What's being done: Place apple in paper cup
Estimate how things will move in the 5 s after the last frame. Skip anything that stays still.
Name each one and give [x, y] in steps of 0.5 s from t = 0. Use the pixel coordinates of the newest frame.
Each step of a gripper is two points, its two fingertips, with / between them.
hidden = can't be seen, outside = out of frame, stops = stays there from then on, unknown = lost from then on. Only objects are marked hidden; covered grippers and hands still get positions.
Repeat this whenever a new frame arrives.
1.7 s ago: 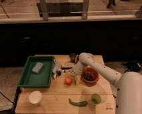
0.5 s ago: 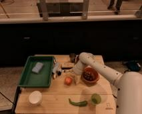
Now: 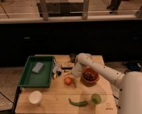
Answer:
red apple: [68, 81] [68, 80] [68, 80] [67, 80] [67, 80] [67, 80] [66, 79] [65, 80] [62, 81] [59, 82] [56, 83]
robot's right gripper: [76, 87]/[65, 77] [74, 87]/[64, 79] [69, 84]/[66, 82] [68, 83]/[67, 82] [68, 81]/[67, 80] [68, 81]/[65, 79] [66, 81]/[63, 79] [63, 81]/[60, 79] [58, 81]/[56, 81] [52, 83]/[50, 83] [45, 86]/[44, 85]

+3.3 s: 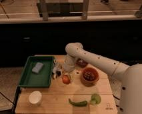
red apple: [66, 79] [63, 80] [60, 81] [57, 82] [54, 83] [51, 85] [48, 86] [46, 87] [43, 88] [40, 89] [37, 90]
robot's right gripper: [66, 81]/[61, 79] [59, 81]/[58, 80] [53, 83]/[52, 82] [48, 85]/[47, 84] [43, 88]/[41, 87] [38, 90]/[36, 90] [36, 91]/[34, 91] [34, 92]/[33, 92] stops

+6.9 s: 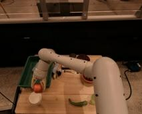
red apple: [38, 88] [35, 89] [34, 92] [36, 98] stops
robot's right gripper: [35, 90]/[33, 89] [37, 92]/[28, 89] [40, 93]/[23, 88] stops

